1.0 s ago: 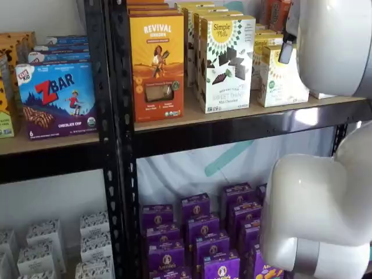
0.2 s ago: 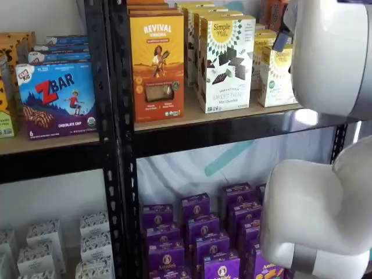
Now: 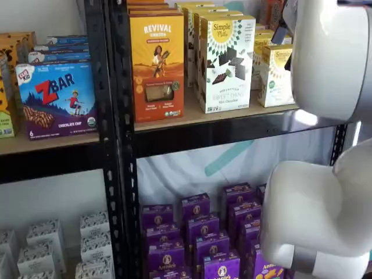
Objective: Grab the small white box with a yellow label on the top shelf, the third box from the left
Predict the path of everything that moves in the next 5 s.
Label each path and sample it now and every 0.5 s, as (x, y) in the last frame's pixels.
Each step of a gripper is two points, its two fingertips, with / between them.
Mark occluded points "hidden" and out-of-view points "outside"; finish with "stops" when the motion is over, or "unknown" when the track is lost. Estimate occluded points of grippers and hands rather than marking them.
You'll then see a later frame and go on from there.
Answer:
robot gripper: (276, 42)/(288, 70) (279, 39)/(291, 66) (279, 45)/(294, 67) (277, 47)/(292, 68) (277, 51)/(293, 70) (279, 56)/(291, 71) (280, 62)/(289, 73) (281, 65)/(288, 74) (282, 65)/(289, 73) stops

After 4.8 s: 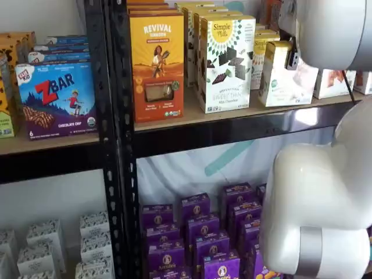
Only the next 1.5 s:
small white box with yellow label: (289, 73) (290, 82) (291, 90) (292, 99)
robot gripper: (284, 61)/(291, 70) (285, 69)/(292, 78) (285, 78)/(292, 87) (285, 86)/(292, 96)

